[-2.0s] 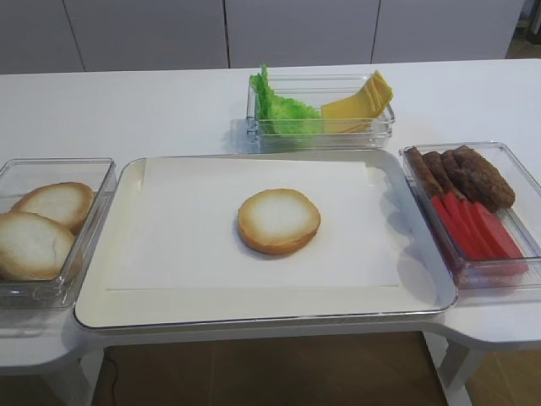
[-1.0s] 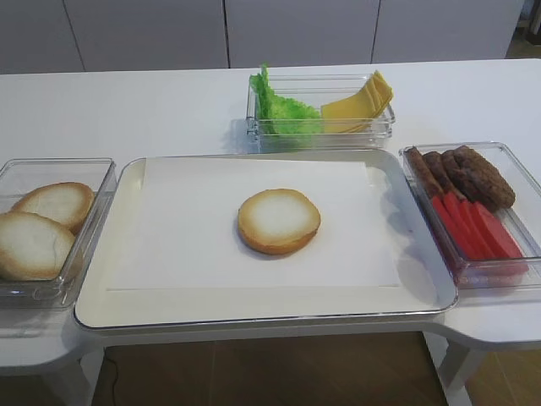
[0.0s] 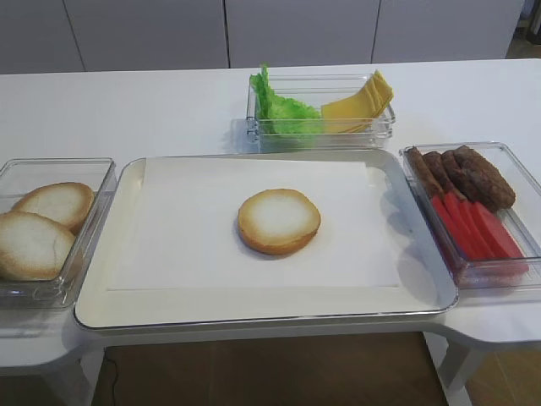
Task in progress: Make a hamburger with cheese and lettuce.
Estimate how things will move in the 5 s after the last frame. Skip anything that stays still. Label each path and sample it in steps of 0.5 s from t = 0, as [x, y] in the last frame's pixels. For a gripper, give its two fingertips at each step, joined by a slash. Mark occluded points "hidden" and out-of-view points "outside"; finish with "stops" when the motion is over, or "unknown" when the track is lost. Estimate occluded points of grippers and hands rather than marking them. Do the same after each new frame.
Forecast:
robot's right gripper: outside outside outside outside [344, 27]/[372, 32] [281, 45]/[303, 52] [267, 63]/[287, 71] [258, 60]/[277, 69] [259, 75]/[278, 82] [264, 83]/[273, 86] [263, 85]/[272, 88]

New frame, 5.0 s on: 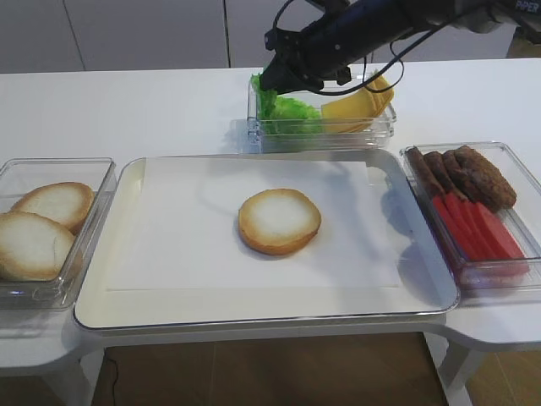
robot's right gripper: [262, 84]/[273, 88] [273, 81]/[285, 85] [279, 77]/[291, 83] [274, 72]/[285, 78] [271, 70]/[282, 75] [258, 77]/[269, 82] [265, 84]/[277, 88] [277, 79]/[288, 83] [277, 79]/[288, 83] [275, 80]/[285, 84] [273, 90]/[274, 90]

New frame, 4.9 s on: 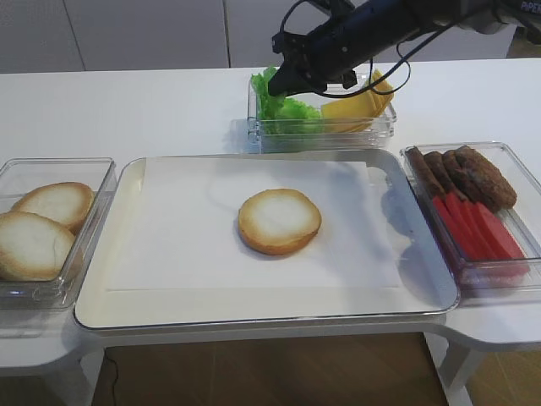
green lettuce leaf: [274, 100] [276, 99] [281, 81] [295, 49] [338, 12] [373, 71] [354, 118] [329, 152] [324, 169] [310, 179] [299, 194]
robot's right gripper: [271, 89]/[276, 91] [272, 91]/[273, 91] [280, 64]/[280, 65] [299, 29]/[299, 29] outside [376, 43]/[377, 43] [359, 103]/[360, 103] [323, 133]/[323, 133] [327, 146]/[328, 146] [307, 165]/[307, 165] [286, 177]/[287, 177]

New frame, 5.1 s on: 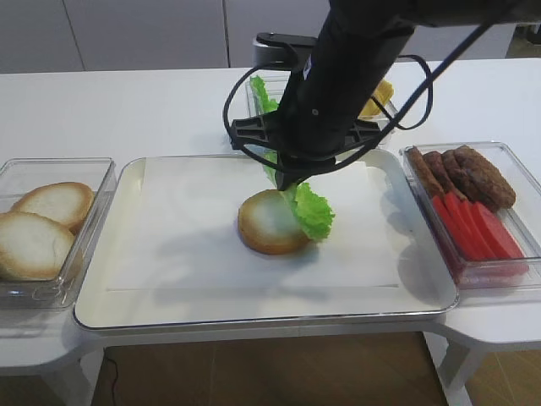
green lettuce leaf: [297, 198] [293, 202] [286, 207] [278, 212] [270, 217] stops
robot's right gripper: [281, 182]/[282, 182] [272, 180]/[273, 180] [259, 181]/[285, 180] [313, 162]/[343, 152] [454, 111]/[487, 106] outside outside outside stops

